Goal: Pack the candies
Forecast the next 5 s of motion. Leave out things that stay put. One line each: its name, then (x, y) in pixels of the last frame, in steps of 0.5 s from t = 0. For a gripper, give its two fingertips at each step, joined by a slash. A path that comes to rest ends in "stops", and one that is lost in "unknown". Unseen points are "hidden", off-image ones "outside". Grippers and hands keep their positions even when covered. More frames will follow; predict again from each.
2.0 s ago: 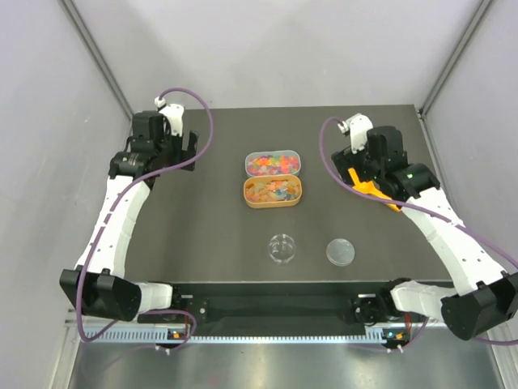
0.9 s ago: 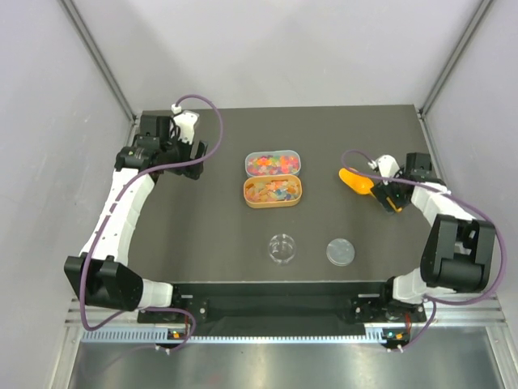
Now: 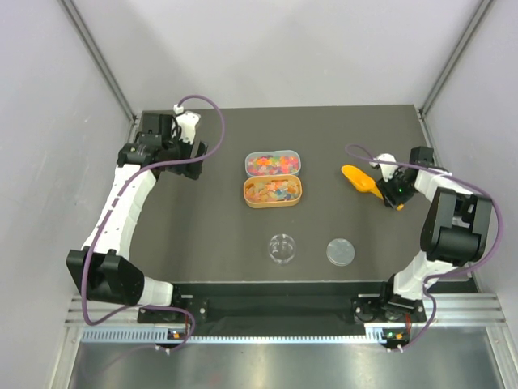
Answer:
orange plastic scoop: (370, 186) (371, 177) (334, 148) (321, 151) (321, 147) (323, 148) (320, 147) (315, 139) (317, 141) (313, 146) (307, 150)
robot's left gripper: (176, 161)/(200, 171) (185, 157)/(209, 167) (247, 127)/(264, 132) (275, 132)/(291, 139) (279, 137)/(295, 144) (281, 134)/(297, 142) (210, 107)/(238, 119) (213, 137)/(235, 141) (218, 151)/(238, 153) (219, 158)/(239, 159) (219, 160)/(239, 160)
robot's right gripper: (387, 204)/(394, 198) (390, 196)/(394, 192) (357, 161)/(360, 155) (346, 169)/(348, 162) (347, 158)/(350, 151) (343, 149)/(346, 142) (335, 159)/(337, 153) (323, 136)/(322, 130) (327, 141)/(325, 135) (322, 144)/(320, 138) (319, 142)/(316, 137)

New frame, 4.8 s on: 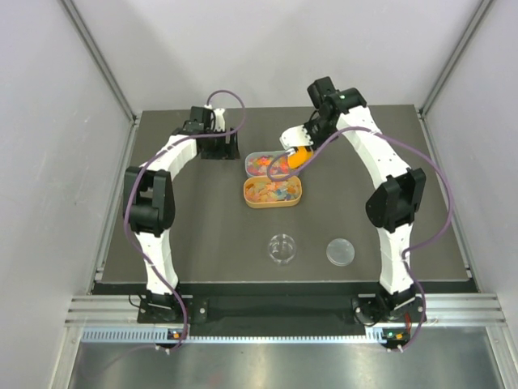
orange plastic scoop: (310, 148) (304, 152) (299, 160) (296, 163) (295, 163) (293, 161) (292, 160) (292, 159) (292, 160) (289, 161) (285, 162)
robot's left gripper: (220, 158)/(239, 158) (218, 157)/(238, 157) (220, 161)/(239, 161) (223, 166)/(241, 166) (226, 165)/(245, 165) (227, 163)/(246, 163) (230, 168)/(243, 167) (232, 165)/(245, 164) stops
robot's right gripper: (321, 142)/(319, 137) (316, 145)/(314, 140) (319, 156)/(318, 151) (318, 158)/(317, 153) (318, 164)/(318, 159) (316, 156)/(316, 151) (315, 154)/(314, 149) (318, 152)/(316, 147) (319, 149)/(318, 144) (315, 153)/(314, 148) (310, 156)/(309, 151)

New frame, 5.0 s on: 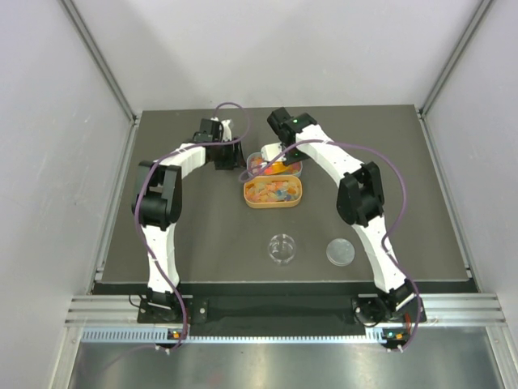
orange plastic scoop: (285, 162) (282, 163) (281, 162) (297, 168) (303, 190) (309, 211) (310, 216) (311, 221) (310, 221) (308, 221) (309, 217)
small cluster of colorful star candies: (266, 168) (262, 166) (261, 163) (279, 169) (287, 194) (293, 219) (294, 226) (294, 233) (291, 236) (287, 240) (282, 248)
robot's left gripper: (234, 168)/(247, 166) (234, 169)/(247, 167) (232, 165)/(245, 165) (212, 152)/(227, 151) (201, 153)/(217, 153) (193, 158)/(210, 159) (188, 156)/(206, 157) (188, 161)/(206, 161) (187, 162)/(205, 162) (186, 160)/(204, 160) (184, 158)/(203, 158)
robot's right gripper: (310, 156)/(309, 151) (307, 161)/(306, 156) (309, 163)/(308, 158) (327, 166)/(326, 161) (339, 180)/(338, 174) (343, 199)/(340, 194) (348, 206)/(344, 200) (344, 201)/(340, 196) (339, 196)/(334, 192) stops

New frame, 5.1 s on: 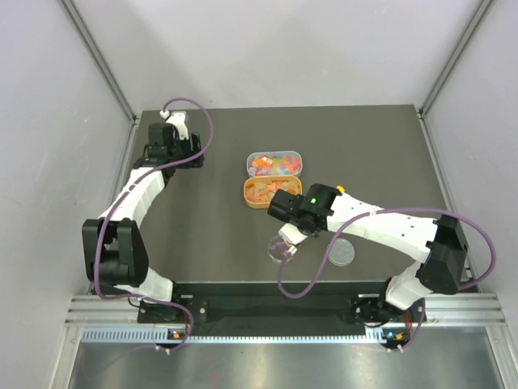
orange plastic scoop: (309, 216) (308, 213) (297, 187) (291, 167) (287, 160) (294, 161) (310, 167) (313, 166) (312, 165) (311, 165) (308, 173)
robot's left gripper: (184, 157)/(203, 157) (183, 155)/(202, 155) (194, 145)/(210, 145) (236, 153)/(247, 153) (245, 164)/(252, 164) (252, 165)/(259, 166) (240, 159)/(251, 162) (222, 184)/(234, 187) (225, 193)/(236, 194) (225, 198)/(237, 198) (230, 198)/(242, 199)
robot's right gripper: (334, 199)/(329, 194) (331, 197)/(326, 193) (336, 174)/(333, 168) (315, 166)/(315, 160) (305, 162)/(305, 156) (301, 154)/(302, 147) (309, 162)/(309, 156) (320, 163)/(319, 158) (327, 156)/(325, 151) (319, 161)/(317, 155) (321, 175)/(320, 169)

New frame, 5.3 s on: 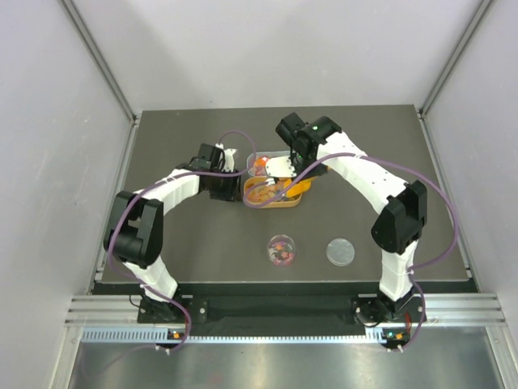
orange plastic scoop: (307, 179) (300, 185) (294, 188) (290, 189) (289, 191) (292, 192) (307, 188) (304, 190) (291, 196) stops
robot's left gripper: (230, 199)/(242, 201) (232, 200)/(244, 202) (236, 199)/(247, 199) (238, 200)/(249, 201) (239, 201)/(249, 201) (229, 184)/(240, 185) (211, 173)/(223, 173) (207, 173)/(219, 174) (208, 176)/(220, 177) stops
robot's right gripper: (320, 173)/(318, 168) (318, 180)/(316, 175) (318, 184)/(317, 179) (309, 184)/(308, 180) (314, 196)/(314, 192) (315, 198)/(315, 193) (331, 178)/(331, 173) (326, 192)/(326, 190) (322, 175)/(322, 170) (334, 199)/(333, 186) (329, 206)/(328, 193)

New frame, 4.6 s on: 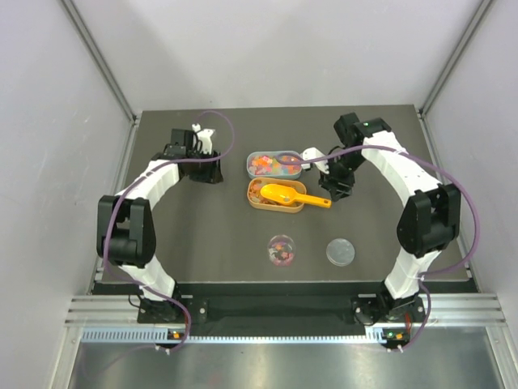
orange plastic scoop: (291, 196) (291, 196) (291, 196) (291, 196) (291, 196) (295, 186) (305, 187) (310, 187) (302, 186) (293, 170) (288, 164)
robot's left gripper: (210, 178)/(222, 180) (209, 178)/(221, 180) (208, 178)/(221, 180) (207, 178)/(220, 180) (207, 177)/(220, 180) (208, 177)/(221, 179) (213, 175)/(226, 177) (217, 182)/(230, 183) (227, 193)/(239, 195) (228, 196)/(240, 198) (243, 163)/(253, 164)
robot's right gripper: (333, 200)/(332, 187) (327, 205)/(327, 191) (319, 204)/(320, 191) (318, 208)/(319, 196) (318, 205)/(318, 201) (322, 189)/(323, 184) (335, 176)/(334, 170) (342, 178)/(341, 172) (336, 177)/(334, 172) (330, 169)/(328, 164) (325, 163)/(324, 157)

